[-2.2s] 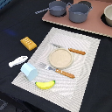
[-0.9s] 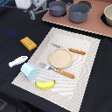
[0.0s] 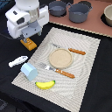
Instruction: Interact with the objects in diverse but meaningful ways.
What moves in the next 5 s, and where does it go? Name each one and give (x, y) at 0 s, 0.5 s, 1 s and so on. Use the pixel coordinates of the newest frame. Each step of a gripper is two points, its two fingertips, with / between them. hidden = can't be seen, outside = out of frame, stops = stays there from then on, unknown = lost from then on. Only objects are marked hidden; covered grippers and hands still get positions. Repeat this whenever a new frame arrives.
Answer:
toy bread loaf: (29, 44) (29, 44) (29, 44) (29, 43) (30, 42) (30, 40) (35, 36) (43, 35) (51, 40) (60, 49) (60, 54)
gripper: (26, 39)/(38, 33) (25, 44)/(37, 38) (25, 46)/(37, 40) (27, 46)/(36, 40) (26, 45)/(33, 42) (25, 42)/(34, 39) (30, 38)/(40, 35) (37, 37)/(48, 34) (46, 42)/(56, 39) (55, 51)/(65, 47) (56, 56)/(65, 52)

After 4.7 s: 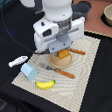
toy bread loaf: (61, 51) (60, 56) (61, 58) stops
gripper: (57, 53)/(66, 49) (56, 57)/(64, 53) (56, 56)/(72, 51) (52, 54)/(70, 49) (43, 63)/(60, 55) (41, 71)/(52, 57) (37, 82)/(45, 66) (41, 89)/(48, 73) (42, 92)/(48, 76) (44, 90)/(49, 77) (47, 86)/(48, 82)

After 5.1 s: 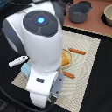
yellow toy banana: hidden hidden (73, 52) (81, 41) (85, 35) (86, 32) (83, 30) (78, 32) (74, 36) (72, 37) (72, 37)
gripper: (48, 86)/(50, 82) (61, 72)/(62, 68) (74, 53)/(74, 49) (83, 43)/(82, 39) (87, 37)/(87, 33) (87, 33)/(87, 30) (84, 31)/(83, 28) (78, 34)/(77, 31) (72, 37)/(71, 34) (76, 36)/(74, 30) (70, 39)/(68, 28)

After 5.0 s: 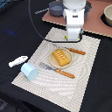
light blue milk carton: (29, 72) (29, 72) (29, 72) (29, 72) (29, 72) (29, 72) hidden hidden hidden (42, 56) (43, 47)
gripper: (70, 39)/(68, 28) (60, 41)/(60, 29) (46, 44)/(50, 31) (42, 51)/(38, 37) (33, 60)/(24, 47) (31, 70)/(21, 58) (31, 76)/(22, 64) (29, 78)/(23, 70) (38, 74)/(31, 66) (49, 58)/(41, 51) (48, 48)/(40, 42)

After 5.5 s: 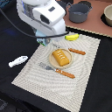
light blue milk carton: (43, 37) (41, 29) (43, 21) (47, 20) (43, 23) (42, 27) (41, 30) (40, 30) stops
gripper: (47, 40)/(38, 35) (44, 30)/(36, 25) (47, 21)/(38, 18) (51, 21)/(43, 18) (47, 24)/(39, 21) (44, 29)/(38, 24) (39, 32)/(38, 26) (41, 29)/(39, 21) (38, 20)/(35, 12) (27, 27)/(25, 18) (16, 42)/(16, 31)

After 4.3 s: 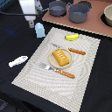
white toy fish: (19, 61) (19, 61) hidden hidden hidden (19, 61) (19, 61) (19, 62) (17, 59) (15, 54) (16, 57)
gripper: (32, 23)/(30, 14) (19, 35)/(18, 25) (19, 51)/(18, 40) (22, 64)/(22, 51) (19, 66)/(19, 53) (18, 65)/(18, 52) (18, 66)/(18, 53) (18, 64)/(18, 58) (16, 60)/(16, 56) (13, 52)/(13, 48) (13, 55)/(14, 50)

